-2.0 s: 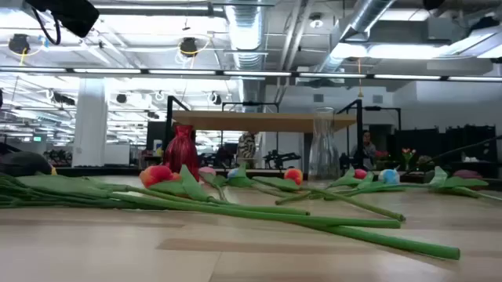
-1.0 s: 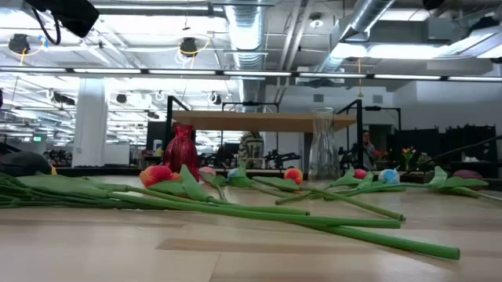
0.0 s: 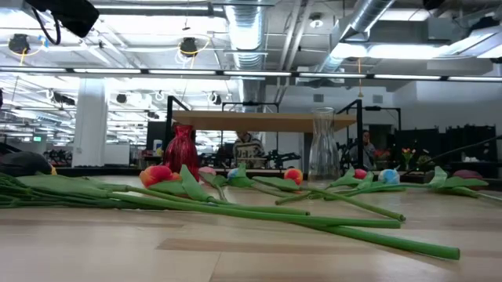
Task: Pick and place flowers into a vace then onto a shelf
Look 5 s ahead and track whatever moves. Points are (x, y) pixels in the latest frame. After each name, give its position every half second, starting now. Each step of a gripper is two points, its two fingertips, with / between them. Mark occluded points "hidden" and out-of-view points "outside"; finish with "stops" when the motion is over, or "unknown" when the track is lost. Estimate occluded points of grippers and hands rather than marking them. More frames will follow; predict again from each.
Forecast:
robot's left gripper: (99, 20)/(99, 20) (99, 20)/(99, 20) (112, 10)/(112, 10) outside outside outside outside outside outside outside outside
robot's right gripper: outside outside outside outside outside (358, 17)/(355, 25) (331, 54)/(328, 63) (274, 69)/(273, 78) (273, 77)/(272, 87) (291, 133)/(294, 141) (272, 123)/(276, 128)

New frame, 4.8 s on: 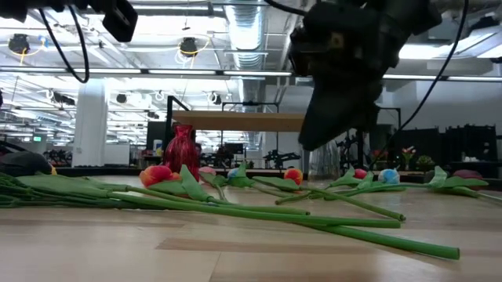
pale blue tulip: (259, 183) (259, 183) (258, 183) (256, 183) (253, 183) (249, 183) (246, 169) (244, 148) hidden hidden hidden
blue tulip: (366, 186) (366, 186) (366, 186) (366, 186) (366, 186) (366, 186) (369, 186) (375, 186) stops
orange-red tulip: (318, 191) (318, 191) (318, 191) (318, 191) (318, 191) (318, 191) (325, 190) (337, 188) (342, 189) (345, 189) (347, 190)
deep pink tulip: (333, 185) (333, 185) (333, 185) (333, 185) (333, 185) (333, 185) (339, 185) (349, 184) stops
robot's right gripper: (300, 142)/(303, 148) (254, 135)/(259, 138) (248, 194)/(254, 195) (249, 189)/(254, 189) (250, 166)/(256, 166) (258, 206)/(264, 205) (262, 205)/(263, 205) (269, 154)/(269, 154) (264, 103)/(264, 103) (234, 13)/(234, 13) outside

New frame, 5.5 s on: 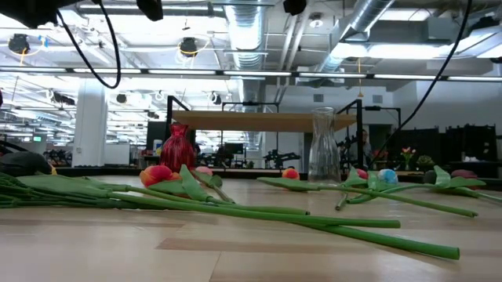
pale blue tulip: hidden hidden hidden hidden hidden hidden hidden hidden (168, 38) (176, 56) (176, 78)
robot's left gripper: outside outside outside outside outside outside outside (174, 34)/(174, 34) (175, 49)/(175, 49) (185, 69)/(185, 69) (182, 74)/(184, 73)

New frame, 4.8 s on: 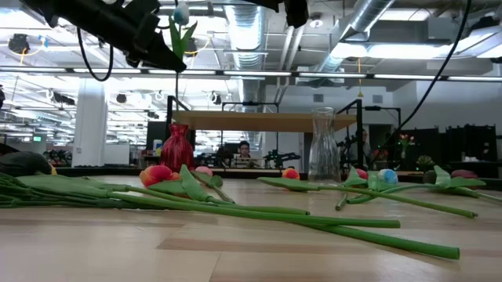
pale blue tulip: (179, 60) (172, 96) (164, 96) (162, 99) stops
robot's left gripper: (184, 70)/(186, 69) (180, 79)/(183, 76) (171, 86)/(173, 83) (156, 75)/(156, 70) (141, 86)/(139, 79) (125, 67)/(118, 53) (116, 46)/(105, 28) (116, 25)/(103, 4) (117, 22)/(104, 2) (117, 24)/(105, 4) (119, 31)/(107, 12)
robot's right gripper: outside outside outside outside (223, 20)/(233, 33) (248, 63)/(256, 72) (296, 113)/(303, 116) (360, 146)/(367, 144) (373, 158)/(372, 152) (379, 186)/(373, 179) (383, 204)/(377, 198)

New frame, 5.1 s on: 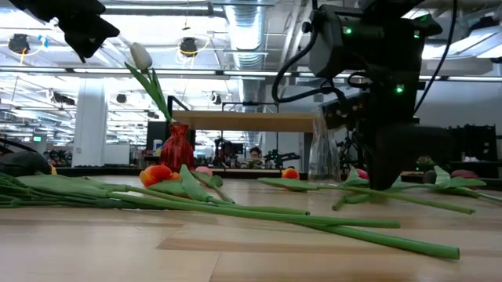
blue tulip: (378, 187) (381, 186) (381, 187) (381, 187) (381, 187) (386, 187) (395, 187) (395, 187) (395, 187) (405, 185) (390, 155)
orange-red tulip: (346, 189) (346, 189) (346, 189) (347, 189) (347, 189) (348, 189) (350, 189) (350, 189) (349, 189) (346, 186) (327, 185)
robot's right gripper: (383, 202)/(380, 198) (399, 194)/(399, 194) (383, 172)/(383, 171) (368, 175)/(362, 169) (389, 203)/(381, 196) (382, 204)/(382, 203) (397, 183)/(397, 183) (398, 165)/(398, 165) (404, 183)/(398, 178) (404, 206)/(399, 202) (399, 185)/(399, 185)

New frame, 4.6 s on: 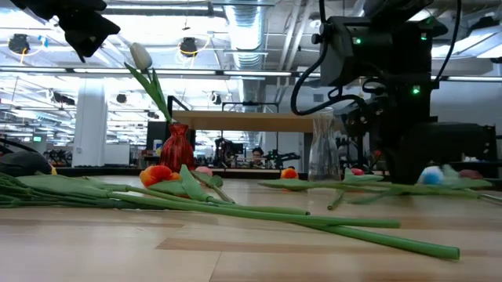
blue tulip: (408, 185) (386, 147) (363, 109) (341, 71) (296, 13) hidden hidden hidden (253, 1) hidden hidden
orange-red tulip: (345, 186) (322, 185) (300, 185) (277, 184) stops
robot's left gripper: (120, 29)/(108, 9) (120, 29)/(107, 9) (119, 29)/(107, 8) (123, 11)/outside outside outside outside outside outside (244, 3)/outside outside
robot's right gripper: (405, 206)/(404, 205) (397, 177)/(397, 177) (385, 133)/(385, 133) (350, 73)/(350, 73) (300, 14)/(300, 14) outside outside outside stops

